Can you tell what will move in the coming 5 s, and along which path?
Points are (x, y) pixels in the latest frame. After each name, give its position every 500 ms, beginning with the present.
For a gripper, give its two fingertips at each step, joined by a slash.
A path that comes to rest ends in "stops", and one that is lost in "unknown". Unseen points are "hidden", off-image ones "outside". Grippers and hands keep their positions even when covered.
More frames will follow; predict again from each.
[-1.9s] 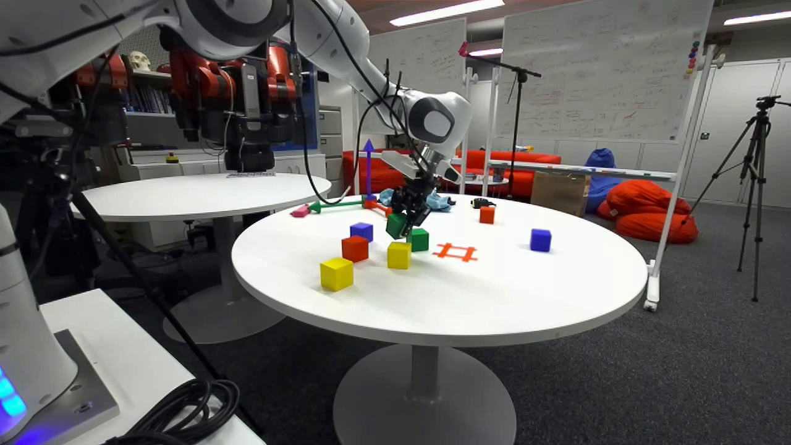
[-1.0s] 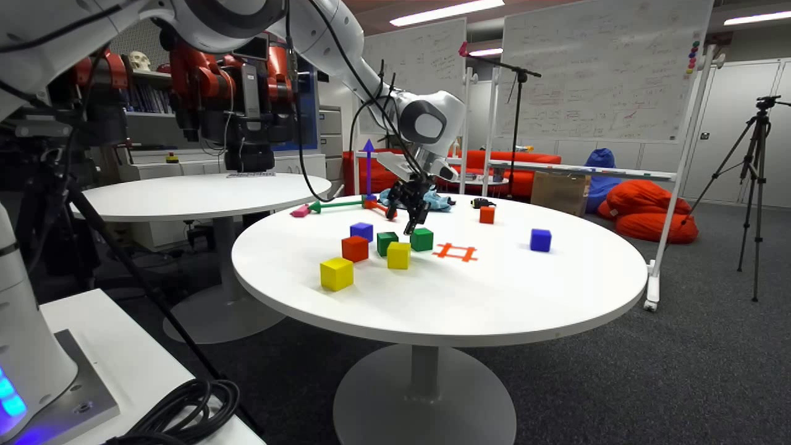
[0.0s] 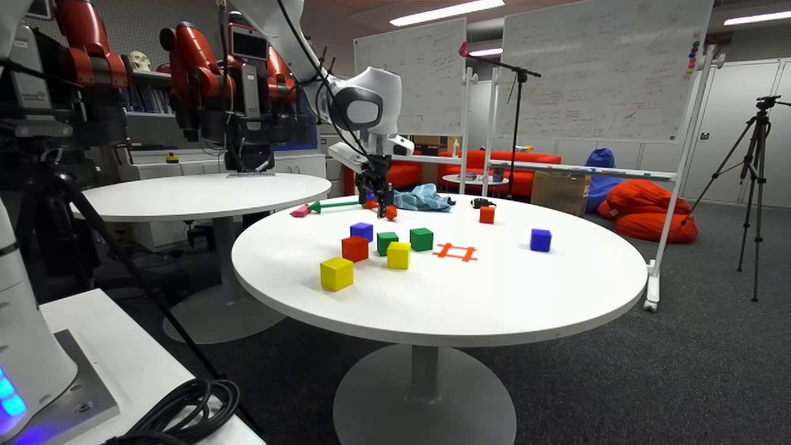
gripper: (381, 217)/(364, 204) (363, 221)/(344, 207) (364, 220)/(345, 207) (378, 215)/(355, 205) (392, 204)/(366, 197) (388, 198)/(362, 191) (382, 208)/(358, 198) (377, 224)/(355, 212) (374, 231)/(354, 216) stops

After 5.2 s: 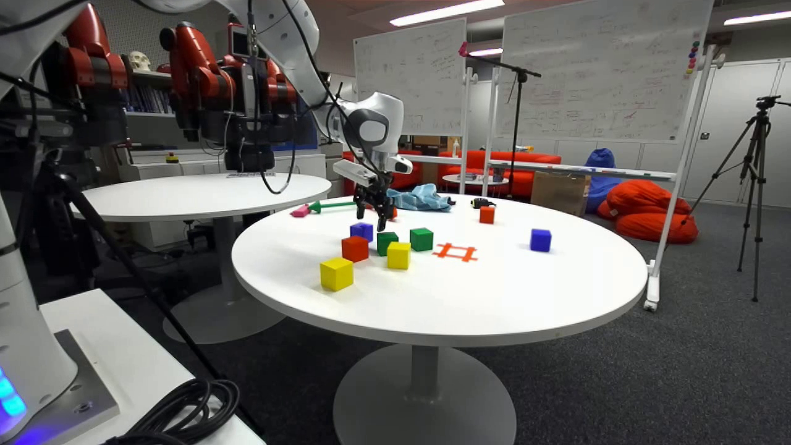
gripper: (380, 230)/(361, 219) (386, 227)/(363, 219) (386, 228)/(363, 220) (385, 228)/(362, 220) (384, 218)/(361, 212) (381, 221)/(357, 215) (381, 227)/(357, 220) (376, 237)/(353, 229) (371, 242)/(355, 236) (376, 236)/(363, 231) (379, 229)/(367, 222)

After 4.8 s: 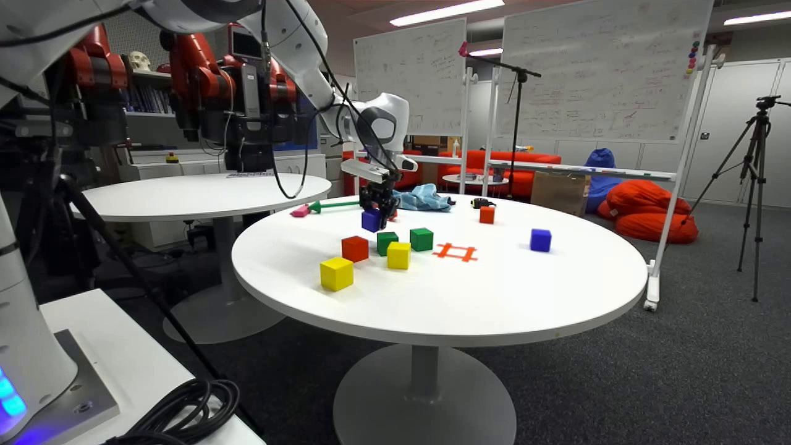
blue cube: (372, 220) (367, 219) (364, 217) (366, 214) (372, 215) (378, 216) (383, 216) (382, 213) (384, 210) (389, 216) (389, 219)
gripper: (380, 229)/(368, 224) (374, 231)/(363, 223) (369, 228)/(361, 219) (372, 225)/(365, 216) (376, 227)/(371, 218) (384, 230)/(380, 221) (386, 228)/(383, 221) (385, 224)/(382, 218) (387, 222)/(384, 216) (393, 227)/(389, 222) (393, 230)/(389, 224)

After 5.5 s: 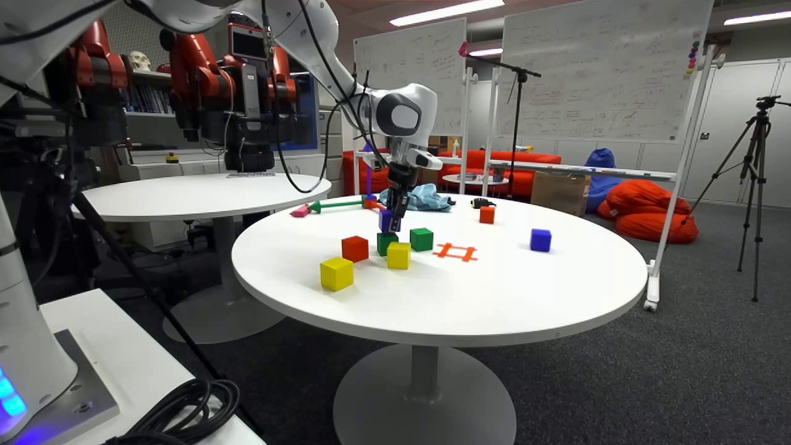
gripper: (393, 231)/(389, 225) (391, 236)/(387, 230) (392, 237)/(386, 228) (394, 235)/(387, 224) (403, 222)/(399, 208) (390, 221)/(390, 205) (389, 222)/(390, 205) (390, 222)/(390, 205) (391, 221)/(390, 205) (398, 217)/(389, 206) (403, 207)/(390, 199)

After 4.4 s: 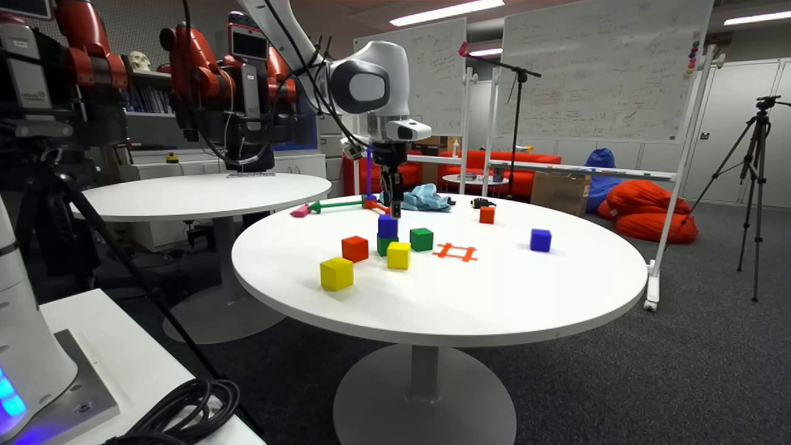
gripper: (397, 218)/(389, 206) (402, 209)/(389, 201) (406, 202)/(385, 198) (388, 204)/(364, 200) (375, 206)/(352, 199) (373, 208)/(350, 201) (365, 227)/(342, 220) (364, 240)/(341, 232) (360, 252)/(337, 243) (355, 255)/(341, 251) (355, 253)/(341, 249)

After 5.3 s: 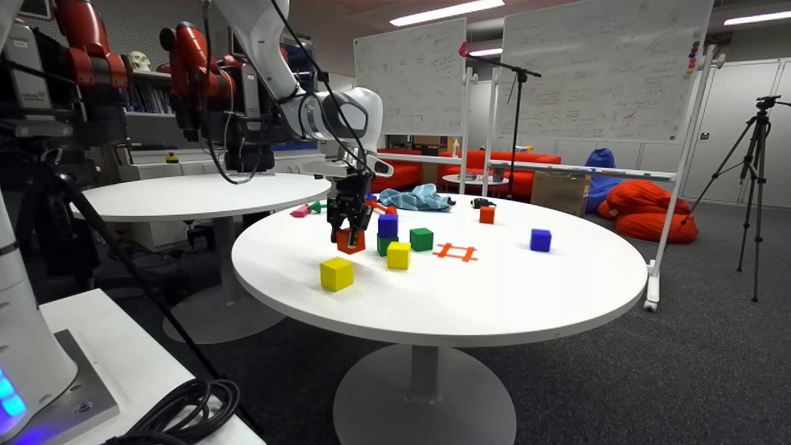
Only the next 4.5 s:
red cube: (351, 241) (346, 223) (359, 196) (370, 173) (378, 183) (387, 193) (391, 201) (391, 201) (387, 196) (385, 204)
gripper: (351, 248)/(337, 243) (343, 233)/(329, 229) (364, 201)/(348, 201) (375, 170)/(359, 174) (386, 177)/(369, 180) (396, 195)/(378, 197) (399, 204)/(381, 206) (399, 204)/(380, 206) (397, 199)/(379, 201) (393, 206)/(374, 207)

